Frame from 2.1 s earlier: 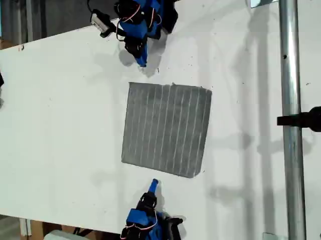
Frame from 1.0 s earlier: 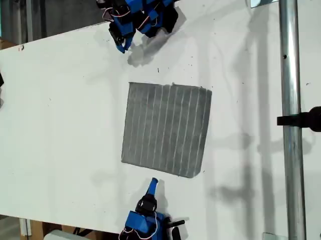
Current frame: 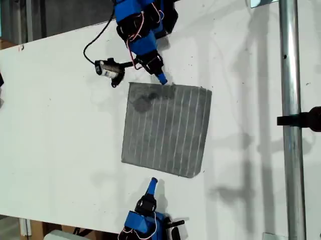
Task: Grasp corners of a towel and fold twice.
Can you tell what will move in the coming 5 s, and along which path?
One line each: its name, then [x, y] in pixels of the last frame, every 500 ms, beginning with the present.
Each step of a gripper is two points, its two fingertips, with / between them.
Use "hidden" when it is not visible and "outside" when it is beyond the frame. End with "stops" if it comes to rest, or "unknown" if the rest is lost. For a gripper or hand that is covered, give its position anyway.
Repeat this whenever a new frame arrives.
grey striped towel: [166, 128] [166, 128] [166, 128] [165, 128] [165, 128] [165, 128] [165, 128] [165, 128] [166, 128] [171, 128] [180, 128]
robot's left gripper: [154, 179]/[155, 179] [155, 179]/[155, 179] [155, 179]/[155, 179] [154, 179]/[154, 179] [154, 180]/[154, 180] [146, 180]/[146, 180] [166, 173]/[168, 172] [178, 175]/[195, 172] [180, 170]/[192, 165] [186, 170]/[187, 170] [195, 172]/[195, 172]
robot's right gripper: [163, 84]/[163, 84] [177, 92]/[175, 89] [189, 86]/[179, 73] [195, 89]/[185, 78] [195, 100]/[195, 99] [196, 101]/[195, 101] [196, 101]/[195, 101] [196, 102]/[196, 101] [196, 102]/[196, 102] [197, 103]/[197, 103] [215, 101]/[215, 101]

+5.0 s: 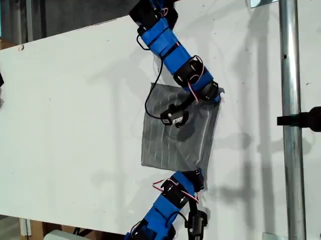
grey striped towel: [180, 128] [162, 126] [153, 125] [150, 124] [149, 125] [147, 125] [147, 125] [148, 124] [151, 121] [159, 97] [157, 111]
robot's left gripper: [195, 172]/[195, 172] [148, 161]/[148, 160] [129, 158]/[129, 158] [143, 160]/[143, 160] [140, 167]/[150, 158] [139, 182]/[149, 174] [150, 185]/[159, 179] [152, 186]/[159, 180] [152, 189]/[158, 185] stops
robot's right gripper: [215, 101]/[215, 101] [161, 92]/[161, 92] [134, 89]/[134, 89] [159, 91]/[159, 91] [153, 84]/[148, 71] [157, 67]/[157, 52] [155, 69]/[161, 53] [157, 98]/[165, 84] [159, 90]/[159, 90] [161, 65]/[161, 65] [155, 109]/[155, 109]

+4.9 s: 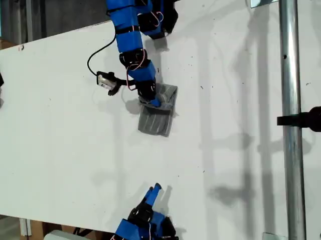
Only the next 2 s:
grey striped towel: [157, 109] [155, 118] stops
robot's left gripper: [153, 187]/[159, 185] [151, 187]/[155, 187] [156, 181]/[158, 180] [163, 184]/[164, 181] [163, 184]/[165, 183]
robot's right gripper: [156, 106]/[156, 106] [149, 123]/[149, 121] [130, 121]/[132, 117] [150, 75]/[150, 75] [148, 63]/[149, 59]

